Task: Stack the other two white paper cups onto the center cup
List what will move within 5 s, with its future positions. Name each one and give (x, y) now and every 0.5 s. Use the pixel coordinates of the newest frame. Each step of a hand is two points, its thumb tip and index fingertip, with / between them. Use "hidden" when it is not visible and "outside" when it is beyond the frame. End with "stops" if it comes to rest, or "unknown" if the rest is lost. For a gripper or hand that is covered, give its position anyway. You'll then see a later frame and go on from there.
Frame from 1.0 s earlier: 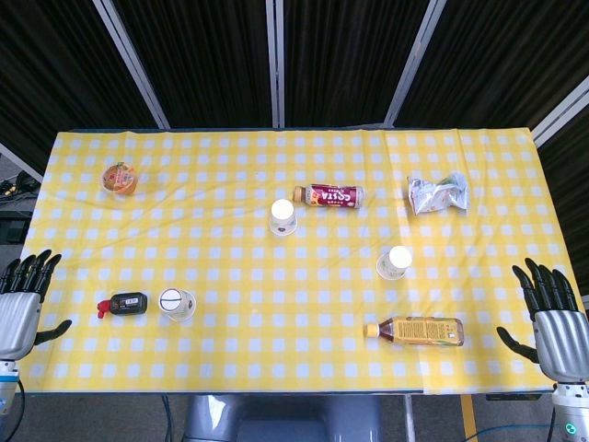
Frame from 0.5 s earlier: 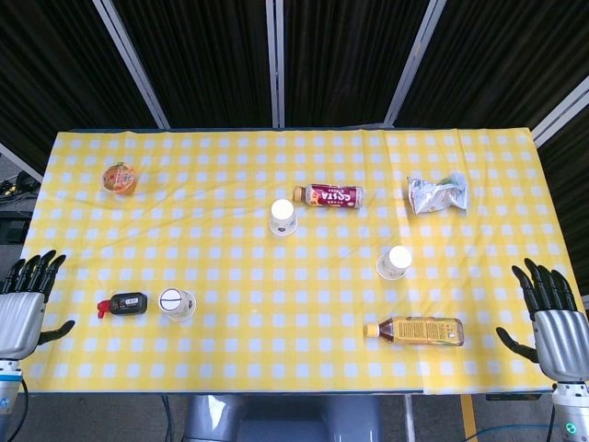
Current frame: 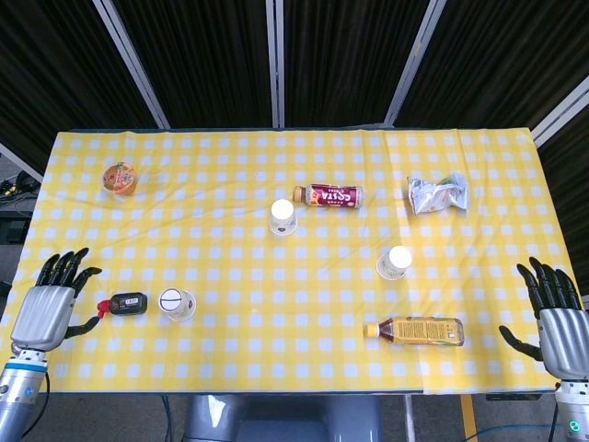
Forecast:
white paper cup with black line: (177, 304) (177, 304) (177, 304) (177, 299) (203, 247) (248, 207) (275, 205) (282, 213) stops
left robot hand: (98, 318)/(101, 270) (147, 318)/(156, 281) (164, 317)/(175, 283) (166, 309)/(177, 282) (191, 257)/(203, 229) (238, 215)/(250, 189) (267, 212)/(278, 187) (261, 226)/(275, 175) (181, 255)/(184, 192) (112, 294)/(102, 229) (109, 296)/(99, 230)
right robot hand: (501, 327)/(517, 264) (502, 327)/(520, 264) (502, 328)/(522, 265) (505, 327)/(526, 264) (516, 320)/(542, 259) (529, 316)/(559, 255) (534, 316)/(567, 254) (533, 317)/(564, 256) (521, 320)/(546, 258) (473, 305)/(483, 243) (417, 281)/(414, 225)

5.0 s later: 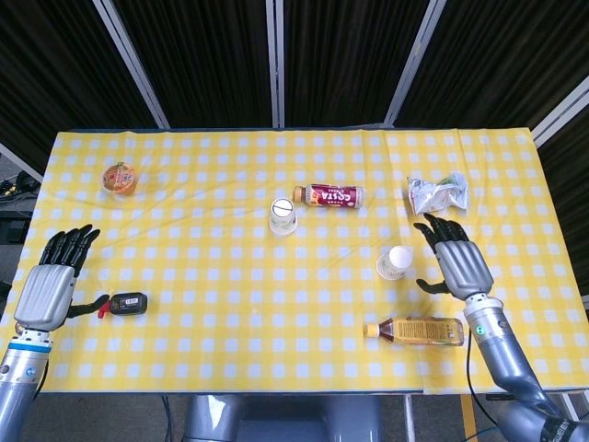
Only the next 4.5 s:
white paper cup: (394, 262) (394, 262) (394, 262) (394, 262) (375, 250) (316, 230) (288, 212) (281, 210) stops
right robot hand: (417, 281)/(414, 225) (397, 280)/(391, 238) (394, 275)/(389, 238) (396, 272)/(392, 245) (380, 259)/(375, 234) (322, 240)/(316, 214) (293, 222)/(286, 197) (284, 220)/(276, 185) (296, 228)/(285, 175) (312, 237)/(303, 178)

